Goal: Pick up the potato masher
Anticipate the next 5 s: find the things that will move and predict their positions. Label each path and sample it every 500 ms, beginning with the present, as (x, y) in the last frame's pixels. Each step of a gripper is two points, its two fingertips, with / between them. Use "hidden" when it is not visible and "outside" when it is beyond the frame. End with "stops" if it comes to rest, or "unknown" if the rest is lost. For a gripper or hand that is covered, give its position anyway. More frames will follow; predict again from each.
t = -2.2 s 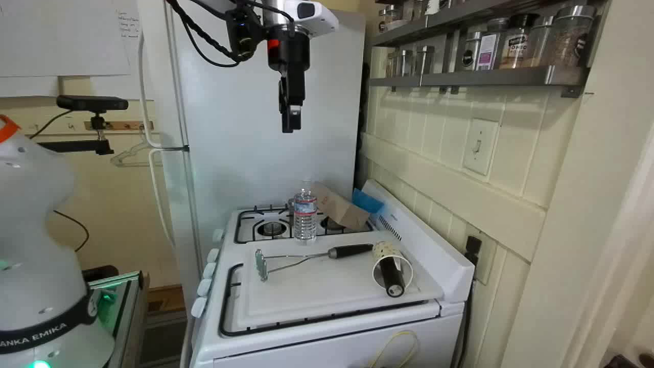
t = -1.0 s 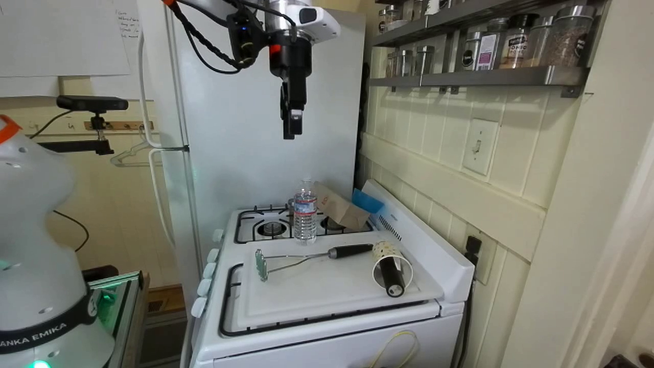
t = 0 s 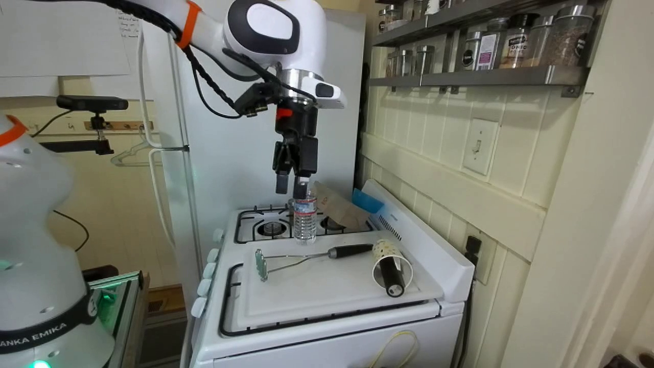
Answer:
gripper: (300, 200)/(283, 195) (313, 251)/(288, 239) (322, 251)/(299, 237) (314, 266)/(296, 247) (307, 276)/(291, 257) (296, 279)/(286, 266) (287, 279)/(279, 267) (280, 276)/(275, 267) (277, 275)/(274, 269) (277, 276)/(274, 271) (276, 279)/(275, 275)

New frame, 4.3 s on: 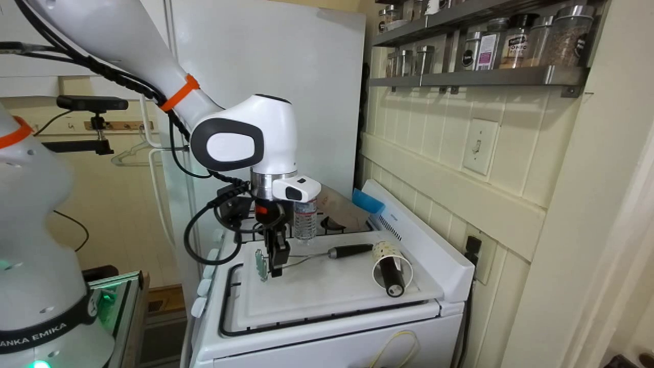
metal potato masher with black handle: (313, 258) (313, 258) (313, 258) (315, 259) (324, 262) (326, 256) (333, 245) (341, 223) (348, 190) (343, 164) (336, 143)
patterned paper cup: (391, 265) (391, 265) (391, 265) (393, 267) (400, 276) stops
black cylinder with silver end: (391, 277) (391, 277) (391, 277) (393, 279) (401, 287) stops
gripper: (277, 276)/(274, 270) (276, 277)/(275, 274) (279, 285)/(273, 274) (280, 282)/(277, 277) (284, 282)/(283, 280) (288, 276)/(287, 275) (305, 254)/(303, 254) (309, 234)/(308, 234) (317, 197)/(316, 198) (314, 176)/(314, 177) (300, 159)/(300, 160)

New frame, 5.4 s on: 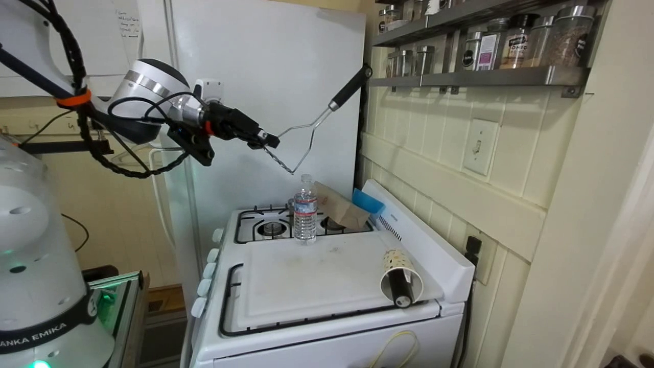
metal potato masher with black handle: (318, 122) (305, 99) (311, 84) (307, 53) (295, 11) hidden hidden hidden hidden hidden hidden
gripper: (276, 140)/(277, 141) (254, 119)/(255, 120) (279, 119)/(279, 120) (273, 86)/(274, 88) outside/(252, 2) outside outside outside outside outside outside

